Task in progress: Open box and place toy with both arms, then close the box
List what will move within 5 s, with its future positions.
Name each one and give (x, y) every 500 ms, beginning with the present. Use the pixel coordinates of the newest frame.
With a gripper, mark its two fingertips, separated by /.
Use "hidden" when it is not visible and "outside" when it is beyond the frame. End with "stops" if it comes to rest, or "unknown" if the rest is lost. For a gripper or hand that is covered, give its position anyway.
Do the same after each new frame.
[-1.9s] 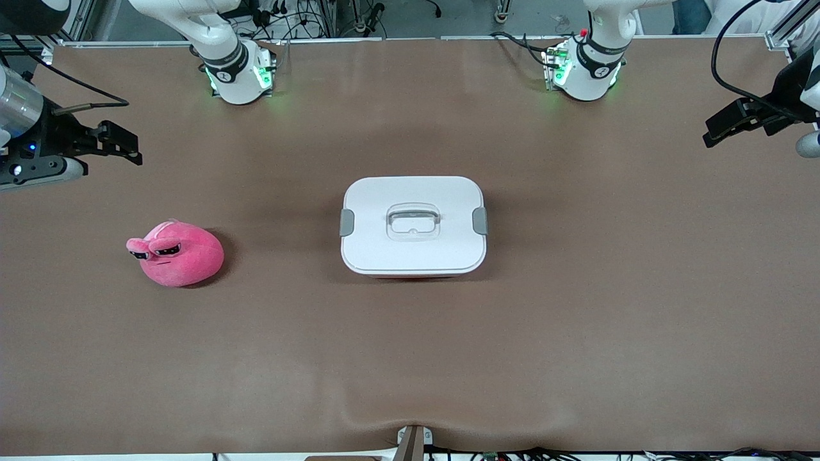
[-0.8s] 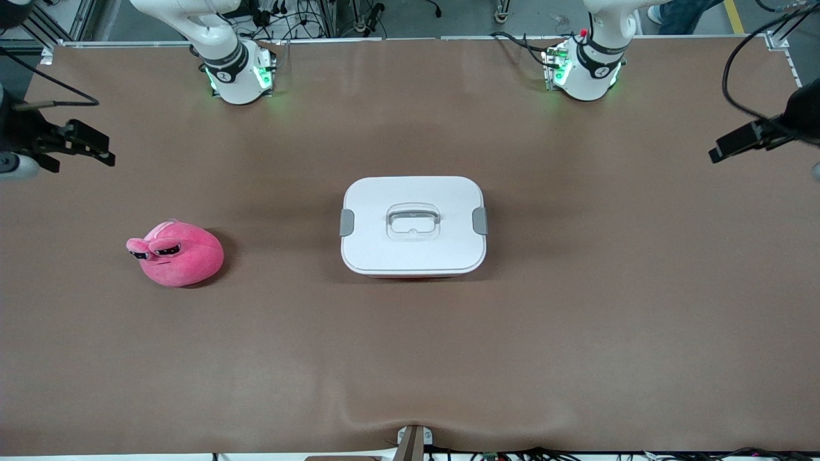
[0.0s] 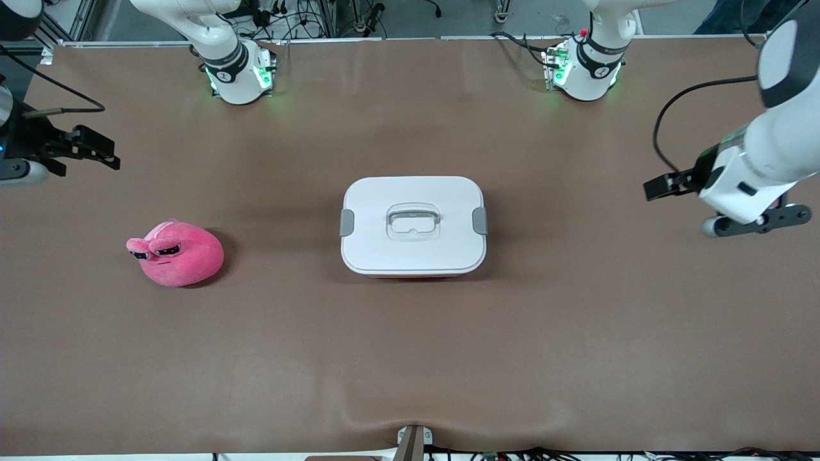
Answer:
pink plush toy: (179, 254) (179, 254) (179, 254) (179, 254) (179, 254) (179, 254) (182, 263) (175, 269) (179, 270) (185, 269) (191, 266)
robot's left gripper: (651, 195)/(700, 186) (609, 217)/(654, 200) (567, 224)/(601, 197) (522, 230)/(545, 193) (469, 234)/(479, 193) (435, 242)/(439, 203) (438, 246)/(439, 207) (446, 252)/(442, 213) (425, 240)/(421, 203) (415, 235)/(410, 200) (413, 234)/(410, 205)
robot's right gripper: (66, 171)/(116, 165) (90, 204)/(136, 189) (122, 240)/(157, 212) (140, 258)/(160, 224) (159, 264)/(169, 229) (168, 257)/(173, 239) (163, 258)/(165, 252) (153, 265)/(155, 259) (151, 269)/(154, 264) (162, 265)/(165, 259) (170, 263)/(172, 257)

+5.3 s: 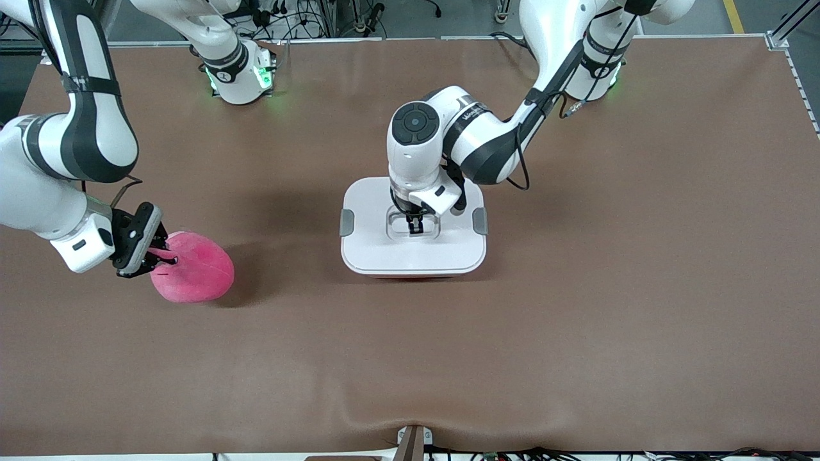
pink plush toy: (191, 266) (190, 265) (196, 263) (202, 261) (212, 254) (230, 243) (243, 235) (245, 229) (259, 222) (328, 202) (360, 212)
white box lid with grey handle: (413, 225) (413, 225) (413, 225) (414, 225) (414, 225) (413, 224) (423, 224) (450, 225) (516, 256) (563, 251) (595, 243)
robot's left gripper: (413, 232)/(411, 210) (413, 227)/(411, 214) (412, 224)/(411, 215) (411, 220)/(411, 217) (411, 220)/(411, 217) (410, 219)/(410, 217) (413, 214)/(413, 212) (450, 222)/(450, 219) (516, 253)/(516, 249) (568, 247)/(568, 244) (604, 239)/(603, 236)
robot's right gripper: (169, 262)/(172, 256) (168, 261)/(171, 255) (168, 262)/(171, 256) (176, 256)/(180, 251) (188, 251)/(192, 246) (205, 240)/(210, 237) (223, 231)/(228, 228) (223, 226)/(228, 223) (241, 216)/(247, 214) (314, 194)/(320, 192) (347, 203)/(353, 202)

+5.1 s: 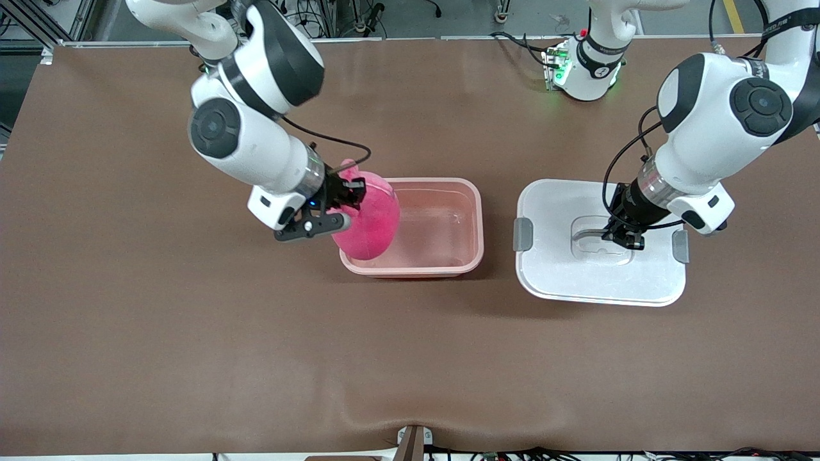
pink plush toy: (364, 214) (372, 220) (381, 226) (389, 232) (402, 231) (414, 231) (417, 231) (406, 232) stops
white box lid with grey handle: (600, 242) (600, 241) (600, 240) (600, 239) (599, 239) (598, 239) (597, 239) (597, 239) (597, 239) (591, 239) (546, 243)
robot's left gripper: (606, 239)/(606, 236) (607, 237)/(606, 234) (606, 236)/(606, 233) (605, 235)/(604, 232) (603, 234)/(603, 231) (602, 234)/(602, 232) (602, 235)/(602, 232) (602, 235)/(602, 232) (603, 235)/(603, 232) (596, 235)/(596, 232) (553, 238)/(553, 235)
robot's right gripper: (352, 207)/(358, 206) (371, 217)/(377, 215) (383, 219)/(389, 218) (385, 227)/(390, 226) (427, 223)/(432, 222) (444, 225)/(448, 223) (433, 227)/(456, 222) (426, 232)/(459, 224) (416, 236)/(453, 228) (368, 241)/(408, 234) (256, 229)/(297, 221)

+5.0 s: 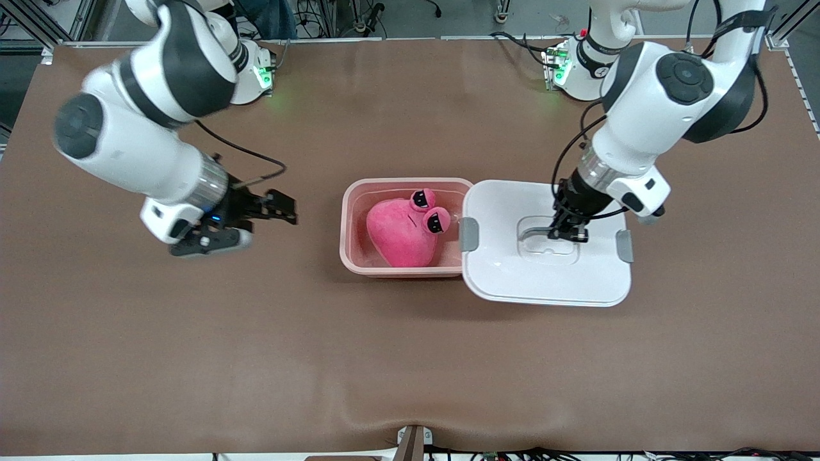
white box lid with grey handle: (546, 243) (500, 252) (465, 258) (441, 252) (423, 241) (418, 237) (415, 230) stops
robot's left gripper: (553, 238)/(553, 235) (501, 248)/(500, 246) (464, 253)/(464, 250) (442, 247)/(441, 244) (421, 233)/(421, 231) (416, 229)/(416, 227) (414, 224)/(414, 222) (410, 219)/(410, 217) stops
robot's right gripper: (256, 229)/(297, 221) (133, 184)/(179, 180) (37, 142)/(89, 139) (37, 132)/(89, 132) (29, 134)/(81, 134) (21, 138)/(77, 140) (23, 139)/(79, 140) (28, 140)/(84, 140) stops

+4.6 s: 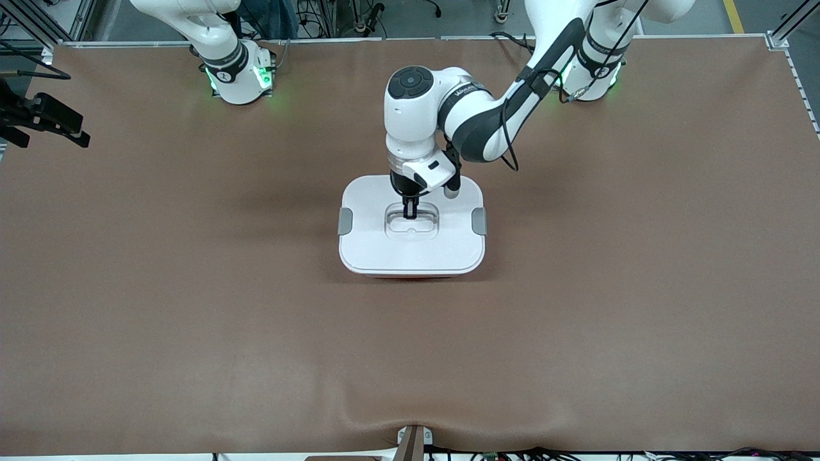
robot's left gripper: (410, 218)/(410, 215) (410, 217)/(410, 214) (410, 217)/(410, 215) (409, 218)/(409, 216) (406, 223)/(406, 213) (415, 230)/(415, 198) (469, 257)/(472, 220) (516, 256)/(533, 218) (558, 252)/(582, 217) (611, 252)/(642, 222) (676, 219)/(714, 195)

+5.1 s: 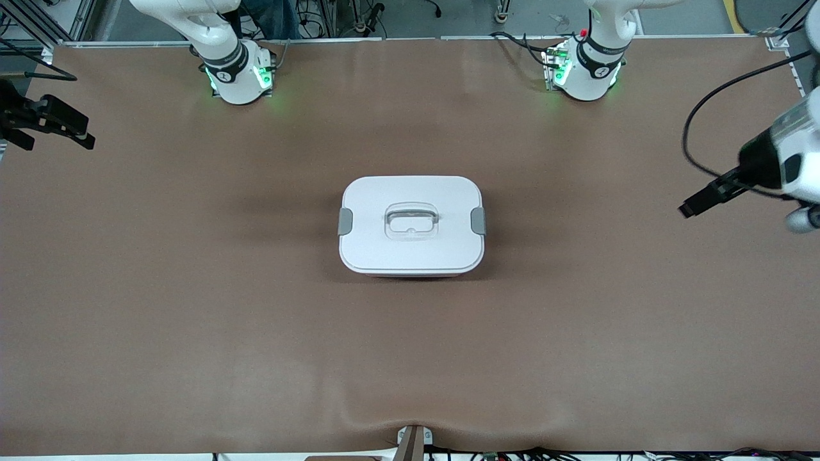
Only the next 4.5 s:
robot's left gripper: (687, 211)/(727, 188) (737, 136)/(786, 119) (743, 124)/(799, 118) (738, 129)/(794, 124) (733, 131)/(788, 126) (728, 137)/(783, 133) (724, 147)/(779, 143) (716, 161)/(770, 158) stops

